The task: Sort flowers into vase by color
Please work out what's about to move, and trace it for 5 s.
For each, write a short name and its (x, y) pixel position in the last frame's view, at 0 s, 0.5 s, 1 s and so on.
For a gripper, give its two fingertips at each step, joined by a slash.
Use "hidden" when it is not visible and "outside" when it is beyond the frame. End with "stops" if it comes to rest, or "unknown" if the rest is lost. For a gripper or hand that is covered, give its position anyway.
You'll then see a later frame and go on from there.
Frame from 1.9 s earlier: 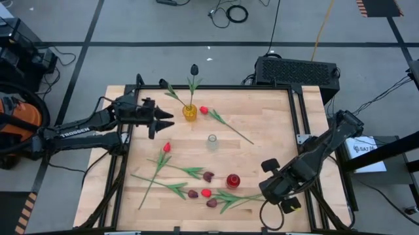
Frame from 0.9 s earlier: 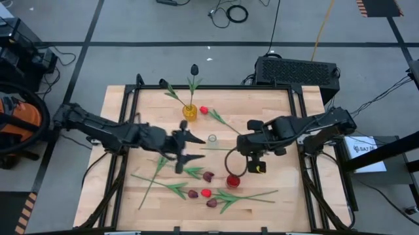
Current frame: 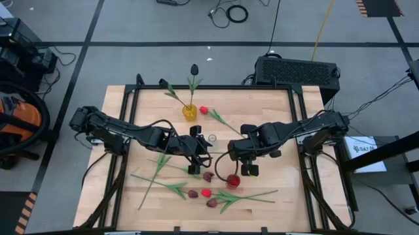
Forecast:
black tulip: (242, 153) (239, 151) (236, 149) (233, 144) (231, 132) (228, 120) (238, 121) (250, 125) (252, 128) (237, 131) (224, 135)
robot's left gripper: (211, 145)/(211, 157) (210, 147)/(210, 150) (208, 148)/(208, 149) (195, 145)/(195, 145) (169, 137)/(169, 137) (181, 130)/(181, 131) (214, 137)/(214, 138) (219, 136)/(219, 137) (219, 138)/(219, 139) (205, 136)/(206, 149) (208, 128)/(211, 141)
robot's right gripper: (242, 153)/(242, 153) (240, 151)/(240, 151) (238, 151)/(238, 149) (243, 146)/(243, 135) (268, 115)/(272, 104) (251, 126)/(253, 118) (239, 138)/(237, 128) (228, 137)/(226, 127) (225, 134)/(225, 133) (217, 143)/(217, 143) (213, 144)/(213, 144)

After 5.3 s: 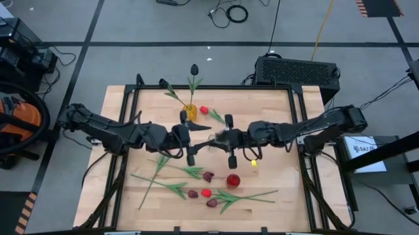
black tulip: (219, 139) (215, 129) (216, 132) (217, 135) (212, 134) (206, 133) (194, 120) (189, 107) (193, 103) stops
robot's left gripper: (211, 129)/(213, 141) (207, 136)/(208, 148) (211, 134)/(212, 147) (215, 132)/(217, 145) (215, 136)/(216, 142) (210, 139)/(210, 140) (199, 119)/(200, 119) (194, 103)/(194, 103) (196, 100)/(196, 101) stops
robot's right gripper: (207, 142)/(207, 142) (205, 140)/(205, 140) (205, 141)/(205, 140) (205, 141)/(205, 141) (205, 141)/(205, 141) (214, 145)/(214, 136) (231, 144)/(230, 135) stops

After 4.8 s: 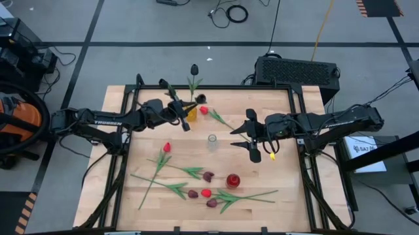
robot's left gripper: (198, 103)/(198, 104) (197, 102)/(198, 102) (197, 103)/(198, 103) (196, 103)/(197, 105) (192, 104)/(195, 111) (192, 105)/(195, 113) (196, 105)/(199, 112) (197, 105)/(198, 106) (195, 106)/(195, 106) (191, 103)/(193, 107) (187, 107)/(189, 113)

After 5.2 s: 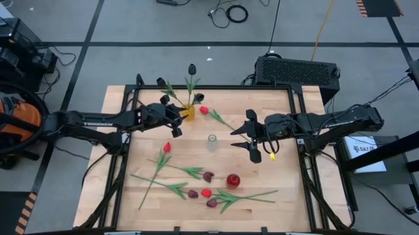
robot's left gripper: (186, 110)/(188, 115) (185, 120)/(186, 126) (183, 123)/(184, 129) (185, 113)/(186, 119) (179, 116)/(180, 123) (171, 133)/(173, 139) (171, 138)/(172, 144) (172, 139)/(173, 144) (172, 139)/(173, 144) (173, 138)/(173, 144) (170, 145)/(172, 150)
robot's right gripper: (231, 144)/(230, 135) (233, 145)/(232, 135) (232, 131)/(234, 122) (234, 117)/(237, 109) (230, 125)/(233, 118) (227, 127)/(230, 120) (220, 128)/(221, 122) (215, 132)/(216, 126) (214, 136)/(215, 129) (215, 140)/(216, 133) (224, 131)/(226, 124)

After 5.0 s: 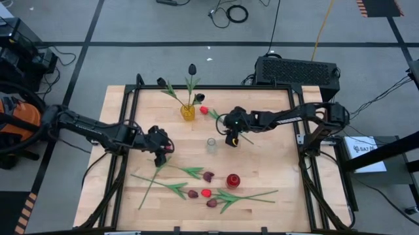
red tulip: (223, 122) (223, 122) (223, 123) (232, 112) (224, 117) (213, 126) (201, 136) (198, 138) (198, 138) (199, 135) (200, 133)
robot's left gripper: (170, 145)/(172, 150) (170, 152)/(172, 157) (177, 161)/(179, 167) (181, 166)/(182, 173) (190, 158)/(191, 165) (196, 138)/(197, 146) (197, 131)/(199, 138) (205, 139)/(205, 147) (207, 140)/(207, 142) (208, 135)/(208, 136) (207, 133)/(208, 134)
robot's right gripper: (224, 131)/(226, 124) (227, 129)/(230, 123) (231, 126)/(231, 125) (239, 117)/(239, 117) (246, 113)/(246, 113) (224, 131)/(224, 131) (206, 139)/(206, 139) (204, 141)/(204, 141) (204, 141)/(204, 141) (214, 140)/(214, 133) (229, 137)/(229, 130)

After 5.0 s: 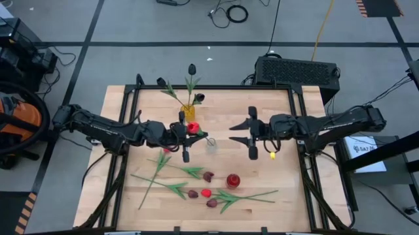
red tulip: (200, 133) (203, 131) (207, 128) (209, 130) (205, 129) (200, 132) stops
robot's left gripper: (207, 133)/(208, 134) (207, 130)/(208, 131) (213, 129)/(213, 130) (212, 132)/(213, 132) (209, 129)/(211, 134) (200, 134)/(202, 141) (187, 142)/(189, 150) (174, 156)/(175, 164) (174, 159)/(175, 167) (161, 154)/(165, 160) (162, 152)/(166, 158)

